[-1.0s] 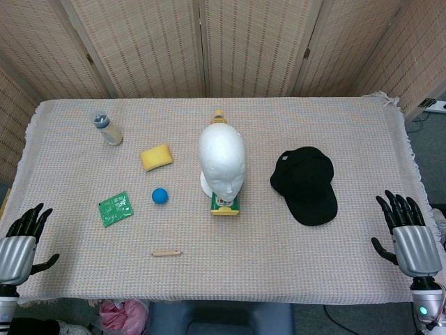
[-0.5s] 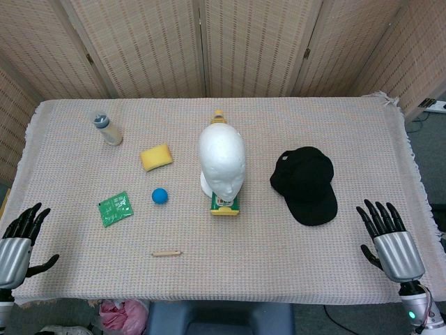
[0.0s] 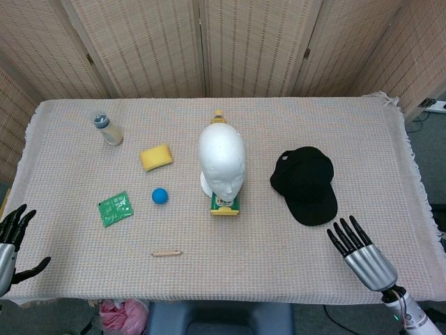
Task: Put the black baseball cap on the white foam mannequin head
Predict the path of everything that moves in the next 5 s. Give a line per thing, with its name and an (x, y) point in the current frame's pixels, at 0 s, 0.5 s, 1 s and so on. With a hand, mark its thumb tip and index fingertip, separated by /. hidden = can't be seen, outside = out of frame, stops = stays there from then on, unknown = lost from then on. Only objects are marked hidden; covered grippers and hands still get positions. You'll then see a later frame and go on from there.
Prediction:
black baseball cap: (305, 185) (305, 185) (305, 185) (305, 185) (305, 185) (304, 185) (304, 181) (306, 164) (292, 145) (263, 132) (234, 135)
left robot hand: (49, 258)/(36, 211) (47, 260)/(31, 212) (47, 260)/(31, 213) (46, 263)/(31, 215) (45, 264)/(30, 216) (43, 263)/(29, 215) (39, 262)/(25, 214) (36, 262)/(19, 214) (36, 264)/(18, 216) (34, 265)/(17, 216) (31, 266)/(12, 217)
right robot hand: (346, 253)/(328, 230) (335, 244)/(323, 224) (325, 231)/(316, 216) (323, 228)/(315, 215) (319, 221)/(310, 211) (316, 217)/(308, 209) (316, 211)/(308, 205) (320, 193)/(314, 186) (310, 181)/(303, 170) (286, 175)/(279, 163) (253, 179)/(246, 166)

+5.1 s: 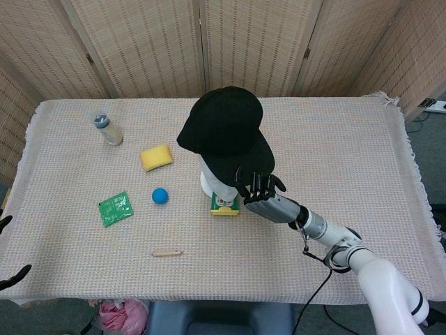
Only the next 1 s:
black baseball cap: (228, 135) (220, 151) (224, 161)
right robot hand: (247, 179)/(240, 167) (232, 193)/(227, 181) (235, 202)/(229, 191)

